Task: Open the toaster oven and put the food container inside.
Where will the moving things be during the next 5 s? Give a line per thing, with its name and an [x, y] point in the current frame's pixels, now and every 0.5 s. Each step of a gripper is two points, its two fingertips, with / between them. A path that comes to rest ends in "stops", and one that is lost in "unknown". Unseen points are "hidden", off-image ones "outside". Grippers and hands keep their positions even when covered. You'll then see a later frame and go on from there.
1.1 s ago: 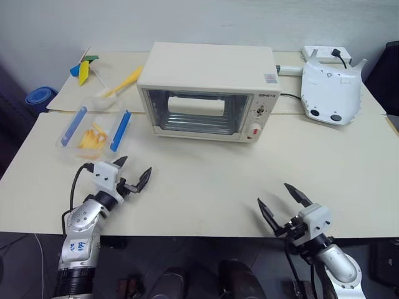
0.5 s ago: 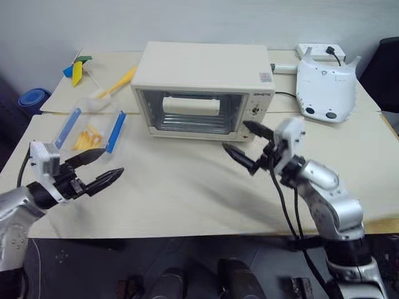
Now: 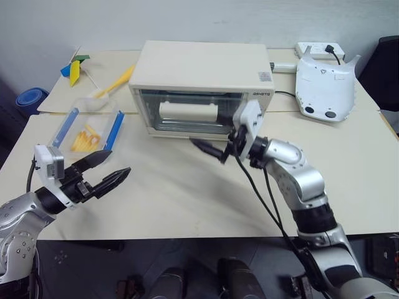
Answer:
glass toaster oven door with white handle: [190, 114] [188, 148] [189, 156] [190, 161] [196, 160] [190, 161] [189, 161] [189, 161] [193, 160] [190, 161] [188, 161]
clear food container with blue clips and fries: [87, 131] [89, 131] [88, 131] [87, 131] [99, 127] [90, 130] [90, 128] [91, 133] [117, 150] [186, 151] [189, 151]
left gripper: [112, 151]/[131, 168] [117, 119]/[123, 123] [151, 149]/[152, 152] [129, 169]/[131, 173] [59, 177]/[62, 181] [77, 138]/[82, 143] [76, 137]/[80, 141] [71, 144]/[74, 147] [81, 143]/[82, 146] [153, 135]/[154, 138] [123, 120]/[137, 131]
right gripper: [214, 116]/[189, 138] [216, 160]/[202, 190] [242, 170]/[229, 197] [252, 145]/[236, 176] [229, 144]/[218, 180] [228, 146]/[217, 182] [227, 145]/[215, 180] [228, 144]/[216, 179] [238, 153]/[226, 186] [255, 155]/[239, 186] [236, 181]/[228, 207]

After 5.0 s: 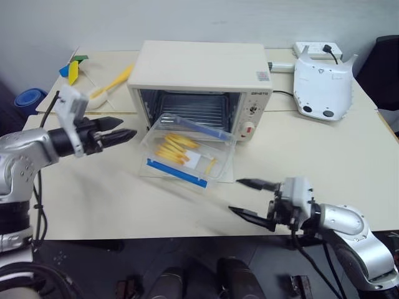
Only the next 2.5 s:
glass toaster oven door with white handle: [188, 161] [188, 161] [185, 161] [183, 161] [185, 151] [186, 112]
clear food container with blue clips and fries: [189, 151] [188, 139] [184, 124] [182, 112] [185, 112] [186, 112]
left gripper: [123, 120]/[137, 131] [134, 135]/[140, 145] [147, 137]/[151, 143] [147, 143]/[150, 151] [104, 159]/[113, 186] [98, 158]/[114, 181]
right gripper: [236, 181]/[228, 207] [222, 173]/[219, 187] [218, 153]/[217, 160] [219, 145]/[219, 147] [236, 165]/[236, 168] [241, 127]/[238, 135]

